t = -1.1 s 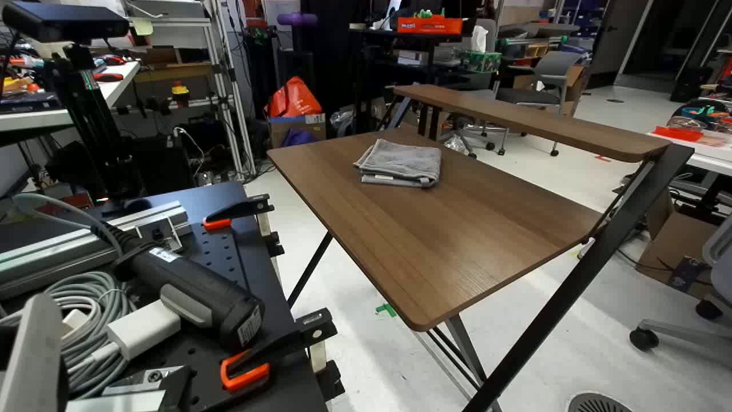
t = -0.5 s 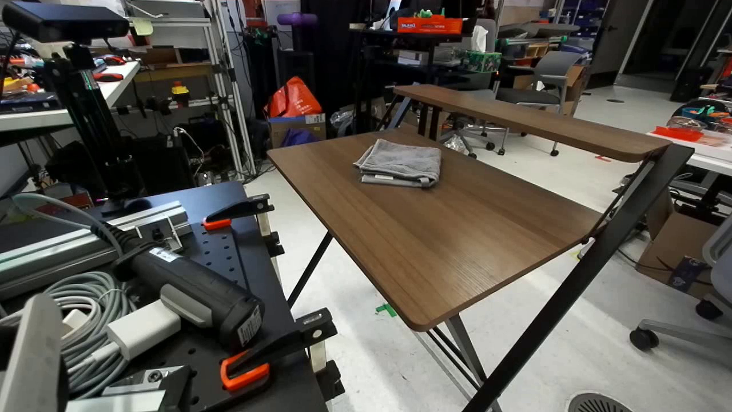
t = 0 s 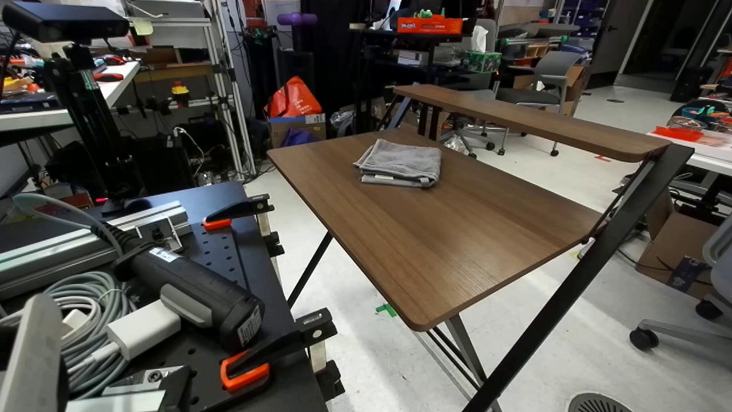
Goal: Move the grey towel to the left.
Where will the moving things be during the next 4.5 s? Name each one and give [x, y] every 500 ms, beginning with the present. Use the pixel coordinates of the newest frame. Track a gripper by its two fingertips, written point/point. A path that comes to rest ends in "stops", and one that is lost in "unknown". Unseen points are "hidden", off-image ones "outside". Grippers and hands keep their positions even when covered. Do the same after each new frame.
grey folded towel: [399, 162] [399, 162] [399, 162] [399, 162] [399, 162] [399, 162] [395, 160] [389, 156] [375, 150] [350, 141]
gripper: outside outside [345, 41]/[331, 36] [372, 97]/[356, 89] [382, 135]/[368, 125] [410, 152]/[394, 141] [421, 159]/[406, 147] [413, 173]/[398, 162] [388, 162]/[372, 151] [366, 156]/[349, 146]

